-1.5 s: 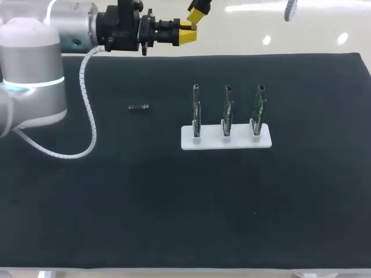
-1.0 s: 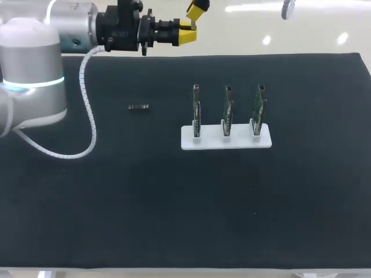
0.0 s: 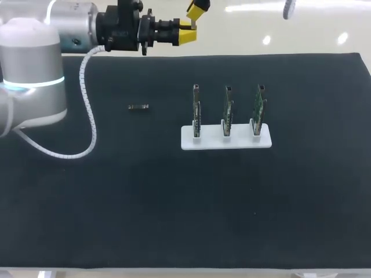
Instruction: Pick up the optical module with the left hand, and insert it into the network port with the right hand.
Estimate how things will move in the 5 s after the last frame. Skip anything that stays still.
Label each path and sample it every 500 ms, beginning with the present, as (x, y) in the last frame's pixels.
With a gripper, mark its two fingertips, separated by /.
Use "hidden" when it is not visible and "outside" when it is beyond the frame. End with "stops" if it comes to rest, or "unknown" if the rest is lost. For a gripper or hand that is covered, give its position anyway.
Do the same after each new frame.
small metal optical module: (194, 27) (194, 27) (194, 27) (194, 27) (194, 27) (195, 28) (199, 31) (212, 48) (221, 67) (224, 76) (227, 79)
robot's left gripper: (196, 27)/(196, 37) (198, 26)/(198, 40) (194, 21)/(194, 45) (163, 36)/(163, 58) (137, 52)/(138, 75) (129, 59)/(129, 82) stops
robot's right gripper: (192, 18)/(192, 15) (192, 18)/(192, 15) (192, 18)/(192, 15) (192, 18)/(192, 15) (192, 18)/(192, 15) (192, 18)/(192, 15) (196, 21)/(196, 18) (212, 40)/(212, 37) (221, 60)/(221, 56) (224, 70)/(224, 66) (226, 72)/(226, 69)

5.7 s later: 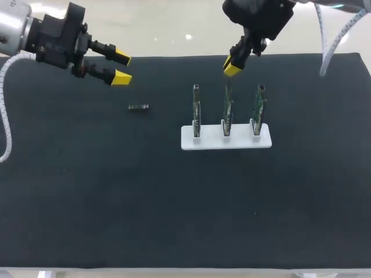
small metal optical module: (229, 82) (229, 85) (230, 88) (229, 90) stops
robot's right gripper: (229, 74)/(229, 70) (229, 76)/(229, 73) (229, 81)/(229, 76) (228, 73)/(228, 55) (227, 70)/(227, 67) (227, 76)/(227, 76) (226, 81)/(226, 80) (227, 84)/(227, 84) (227, 81)/(227, 80) (239, 61)/(239, 61) (274, 54)/(274, 54)

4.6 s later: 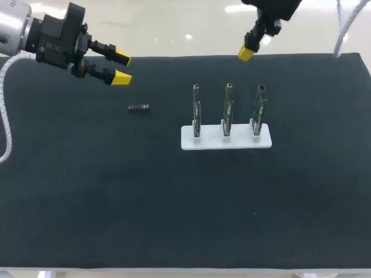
robot's left gripper: (129, 59)/(129, 82) (129, 59)/(129, 82) (129, 59)/(129, 82) (129, 59)/(129, 82) (124, 59)/(124, 83) (114, 48)/(114, 72) (125, 60)/(122, 85) (127, 72)/(125, 95) (129, 82)/(127, 103) (131, 88)/(128, 106) (133, 86)/(130, 103)
robot's right gripper: (244, 58)/(244, 58) (281, 55)/(281, 55) (310, 58)/(310, 57) (320, 61)/(319, 56) (319, 70)/(319, 47) stops

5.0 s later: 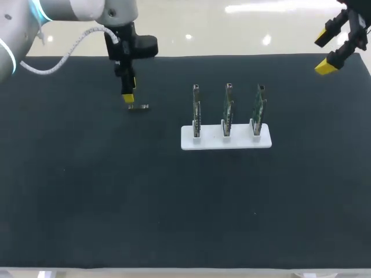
small metal optical module: (139, 108) (139, 108) (139, 108) (139, 108) (139, 108) (139, 107) (139, 106) (140, 94) (139, 57) (146, 27) (154, 21)
robot's left gripper: (133, 86)/(130, 103) (132, 94)/(127, 112) (135, 95)/(129, 114) (138, 97)/(131, 115) (136, 99)/(129, 116) (136, 100)/(131, 114) (135, 103)/(132, 111) (137, 94)/(135, 102) (135, 55)/(133, 62) (146, 29)/(143, 36) (155, 25)/(150, 32)

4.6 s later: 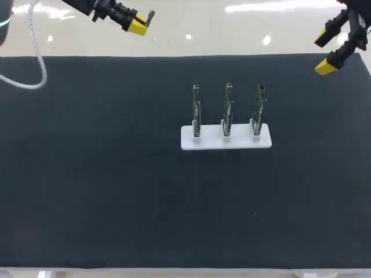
small metal optical module: (148, 21) (156, 21) (163, 21) (173, 23) (185, 27) (203, 27) (209, 25) (209, 25) (211, 24) (213, 25) (214, 25)
robot's left gripper: (148, 26)/(145, 33) (158, 25)/(152, 33) (170, 28)/(166, 36) (170, 27)/(168, 35) (187, 32)/(187, 42) (204, 32)/(208, 42) (209, 32)/(212, 43) (207, 27)/(209, 38) (214, 29)/(214, 39) stops
robot's right gripper: (319, 72)/(319, 46) (319, 72)/(319, 46) (319, 72)/(319, 46) (319, 72)/(319, 46) (319, 71)/(319, 46) (319, 72)/(319, 46) (319, 72)/(319, 46) (319, 72)/(319, 46) (319, 72)/(319, 46) (319, 72)/(319, 46) (296, 60)/(295, 33)

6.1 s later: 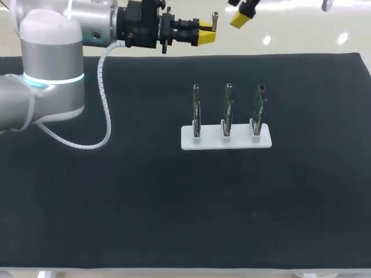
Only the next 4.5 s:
small metal optical module: (214, 25) (214, 25) (214, 25) (214, 25) (214, 25) (214, 25) (214, 25) (217, 26) (222, 27) (227, 28)
robot's left gripper: (215, 29)/(215, 39) (215, 29)/(215, 39) (215, 29)/(215, 39) (215, 29)/(215, 39) (215, 29)/(215, 39) (215, 29)/(215, 39) (214, 28)/(214, 38) (215, 25)/(215, 42) (214, 22)/(215, 46) (197, 32)/(198, 56)
robot's right gripper: (235, 26)/(232, 5) (226, 21)/(226, 1) (221, 28)/(222, 8) (218, 30)/(221, 9) (216, 29)/(218, 9) (216, 24)/(217, 13) (214, 21)/(214, 17) (216, 20)/(216, 16) (217, 19)/(218, 16) (228, 22)/(228, 18)

